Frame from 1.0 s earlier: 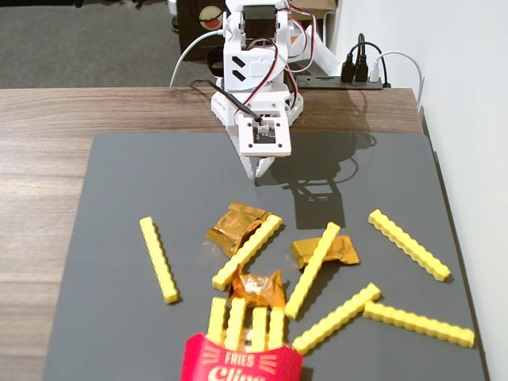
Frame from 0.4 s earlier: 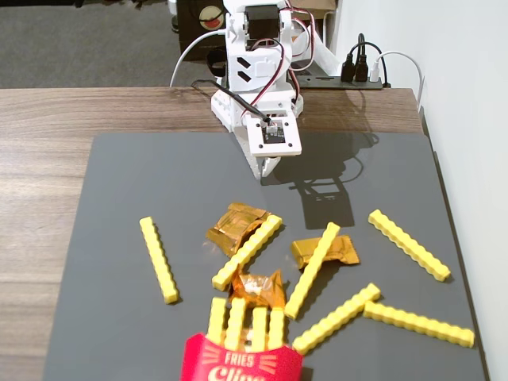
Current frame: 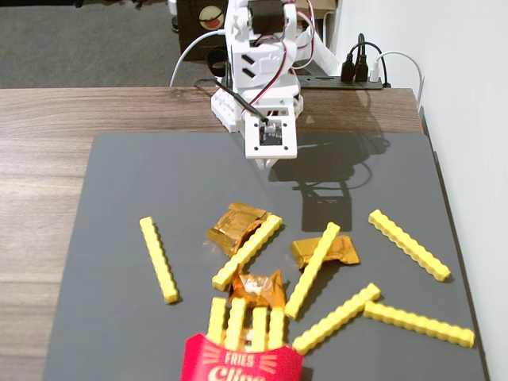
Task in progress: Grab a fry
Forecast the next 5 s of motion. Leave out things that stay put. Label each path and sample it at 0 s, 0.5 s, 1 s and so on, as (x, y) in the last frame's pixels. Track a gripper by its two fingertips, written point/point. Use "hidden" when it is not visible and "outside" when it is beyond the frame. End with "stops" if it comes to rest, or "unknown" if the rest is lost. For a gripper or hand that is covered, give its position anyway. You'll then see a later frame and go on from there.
yellow crinkle fry: (313, 271) (313, 271) (313, 271) (313, 271) (313, 271) (313, 271) (313, 271) (310, 271) (307, 267) (293, 229) (276, 190)
gripper: (263, 168)/(263, 168) (295, 161)/(295, 161) (321, 171)/(321, 171) (320, 199)/(321, 199) (320, 216)/(355, 224) (319, 230)/(353, 239) (319, 235)/(347, 242) (319, 234)/(331, 237) (318, 232)/(324, 234) (290, 180)/(296, 181) (265, 140)/(272, 140)

